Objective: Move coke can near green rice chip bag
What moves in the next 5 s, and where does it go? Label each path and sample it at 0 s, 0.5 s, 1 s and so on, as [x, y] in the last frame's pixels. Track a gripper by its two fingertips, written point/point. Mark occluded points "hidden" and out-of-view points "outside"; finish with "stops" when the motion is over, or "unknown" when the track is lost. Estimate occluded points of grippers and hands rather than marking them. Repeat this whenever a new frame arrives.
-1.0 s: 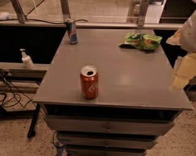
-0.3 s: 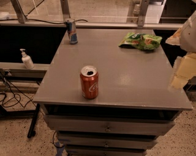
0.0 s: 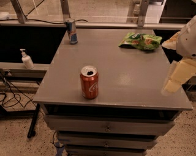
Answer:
red Coke can: [89, 82] [89, 82] [89, 82] [89, 82] [89, 82] [89, 82] [89, 82] [90, 82] [90, 80] [97, 76] [104, 73]
white gripper with cream fingers: [164, 93]/[162, 45] [143, 104]/[145, 59] [120, 108]/[126, 66] [103, 102]/[113, 64] [97, 101]/[107, 64] [94, 101]/[104, 65] [87, 99]/[96, 65] [82, 96]/[90, 67] [82, 90]/[88, 72] [90, 86]/[95, 69] [97, 82]/[103, 65]

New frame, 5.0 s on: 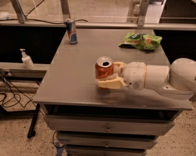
red Coke can: [104, 73] [116, 65] [135, 54] [146, 50] [152, 47] [159, 44] [162, 43] [161, 43] stops
white gripper with cream fingers: [97, 82]/[103, 65] [108, 74]/[114, 58] [126, 62]/[134, 48] [136, 57]/[145, 44] [142, 53]/[151, 41] [149, 49]/[158, 39] [152, 48]/[161, 39] [151, 47]/[160, 39] [150, 47]/[158, 38] [150, 47]/[158, 39] [150, 47]/[160, 38]

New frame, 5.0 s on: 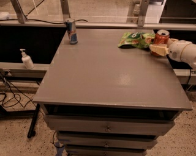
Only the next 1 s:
white gripper with cream fingers: [150, 47]/[160, 38] [148, 52]/[168, 36] [153, 54]/[181, 36]

